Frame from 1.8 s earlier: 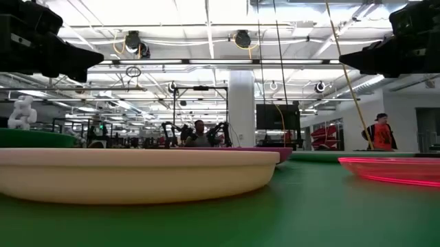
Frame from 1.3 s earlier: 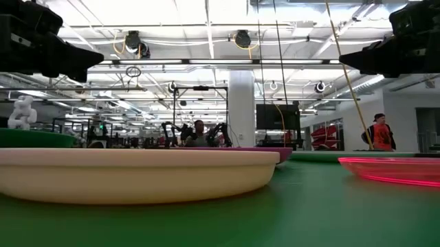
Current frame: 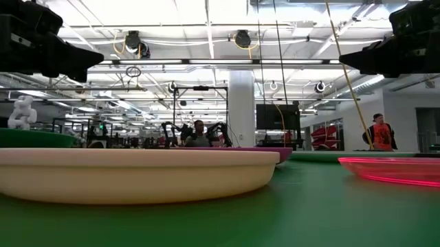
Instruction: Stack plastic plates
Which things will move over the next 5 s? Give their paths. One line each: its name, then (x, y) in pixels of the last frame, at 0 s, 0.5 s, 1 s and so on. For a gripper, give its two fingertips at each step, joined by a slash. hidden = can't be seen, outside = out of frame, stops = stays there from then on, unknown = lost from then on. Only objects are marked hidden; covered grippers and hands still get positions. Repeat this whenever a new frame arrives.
robot's left gripper: (101, 59)/(101, 59) (101, 59)/(101, 59) (101, 59)/(101, 59) (102, 53)/(102, 53) (103, 37)/(103, 37) (100, 8)/(100, 8) (114, 14)/(114, 14) (121, 37)/(120, 36) (105, 62)/(101, 56) (88, 105)/(74, 99) (94, 113)/(64, 115)

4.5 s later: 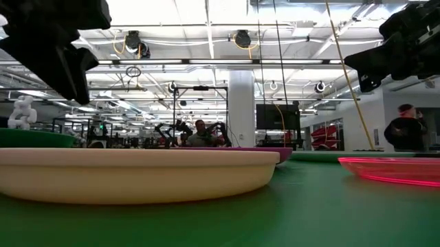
dark green plastic plate: (10, 140) (10, 140) (10, 140) (14, 134) (21, 125) (28, 116) (94, 81) (199, 27) (260, 60) (275, 78) (278, 79)
robot's left gripper: (88, 105)/(74, 99) (94, 113)/(64, 115) (89, 124)/(58, 128) (81, 153)/(47, 161) (74, 157)/(67, 158) (94, 114)/(90, 114) (129, 55)/(129, 55) (198, 18)/(198, 17) (222, 54)/(223, 53) (224, 83)/(225, 82) (231, 79)/(231, 79)
robot's right gripper: (349, 71)/(349, 71) (346, 69)/(346, 70) (346, 70)/(346, 71) (346, 72)/(346, 73) (346, 72)/(346, 73) (346, 72)/(346, 73) (345, 66)/(345, 66) (345, 45)/(344, 46) (349, 14)/(349, 15) (335, 37)/(334, 38) (316, 72)/(313, 67)

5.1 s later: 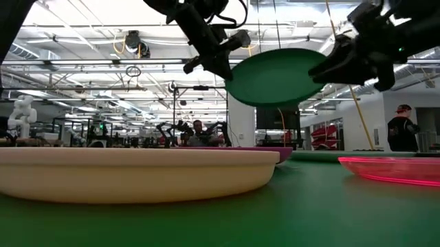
dark green plastic plate: (278, 78) (277, 82) (277, 86) (280, 91) (292, 99) (313, 111) (334, 120) (351, 138) (351, 144) (350, 147) (348, 148)
robot's left gripper: (232, 80)/(232, 80) (231, 81)/(231, 81) (231, 81)/(232, 81) (238, 77)/(240, 76) (232, 75)/(243, 72) (238, 64)/(245, 63) (252, 63)/(260, 61) (251, 73)/(261, 69) (254, 74)/(265, 69) (255, 72)/(267, 67) (255, 71)/(267, 66)
robot's right gripper: (314, 80)/(309, 74) (305, 110)/(299, 100) (303, 112)/(301, 109) (304, 114)/(304, 114) (305, 109)/(305, 109) (316, 107)/(316, 107) (333, 110)/(333, 109) (340, 129)/(340, 129) (344, 142)/(344, 141) (338, 143)/(338, 142) (337, 142)/(337, 140)

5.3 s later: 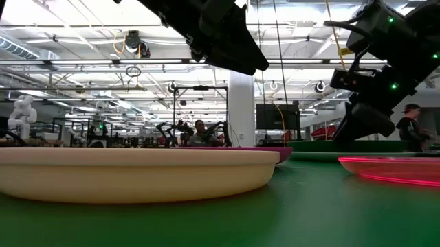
robot's left gripper: (255, 71)/(267, 66) (250, 78)/(261, 74) (224, 108)/(225, 110) (207, 126)/(201, 131) (196, 132)/(187, 138) (196, 132)/(186, 137) (203, 127)/(193, 132) (219, 117)/(213, 120) (235, 102)/(230, 103) (259, 125)/(259, 132) (258, 151)/(260, 160)
robot's right gripper: (334, 142)/(334, 137) (332, 131)/(332, 127) (339, 117)/(335, 116) (344, 109)/(337, 108) (344, 109)/(337, 108) (344, 109)/(337, 108) (344, 108)/(337, 108) (341, 104)/(335, 105) (349, 98)/(341, 102) (351, 99)/(342, 103) (353, 102)/(344, 105)

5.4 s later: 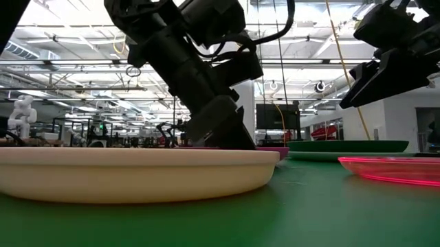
purple plastic plate: (229, 156) (240, 146) (251, 136) (266, 108) (291, 70) (307, 65) (316, 77) (325, 93) (338, 120) hidden hidden
robot's left gripper: (258, 156)/(259, 160) (258, 157)/(258, 158) (258, 146)/(258, 147) (269, 105)/(269, 105) (295, 56)/(295, 57) (301, 55)/(301, 56) (317, 74)/(317, 74) (326, 89)/(326, 89) (348, 113)/(349, 113) (347, 128)/(347, 129) (345, 130)/(348, 132)
robot's right gripper: (353, 102)/(343, 104) (350, 102)/(341, 104) (348, 98)/(339, 100) (363, 102)/(351, 104) (384, 100)/(367, 103) (403, 98)/(383, 103) (432, 65)/(403, 77) outside/(410, 52) (431, 27)/(398, 42) (432, 31)/(399, 45) (432, 30)/(399, 45)

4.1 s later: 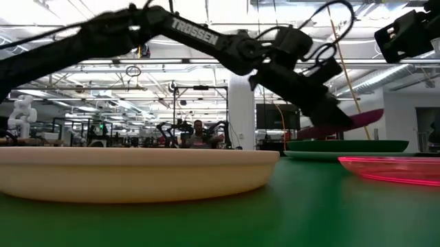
robot's left gripper: (351, 121)/(352, 121) (345, 130)/(346, 131) (346, 129)/(350, 131) (334, 120)/(338, 121) (303, 130)/(305, 130) (288, 106)/(289, 106) (256, 90)/(256, 95) (195, 35)/(196, 33) (193, 50)/(196, 48) (188, 65)/(190, 63) (188, 63)/(190, 60)
robot's right gripper: (431, 26)/(398, 42) (432, 31)/(399, 45) (432, 30)/(399, 45) (432, 30)/(399, 44) (431, 20)/(397, 33) (428, 21)/(394, 35) (426, 27)/(388, 41) (422, 35)/(382, 48) (372, 43)/(337, 52) (359, 65)/(313, 73) (296, 150)/(253, 147)

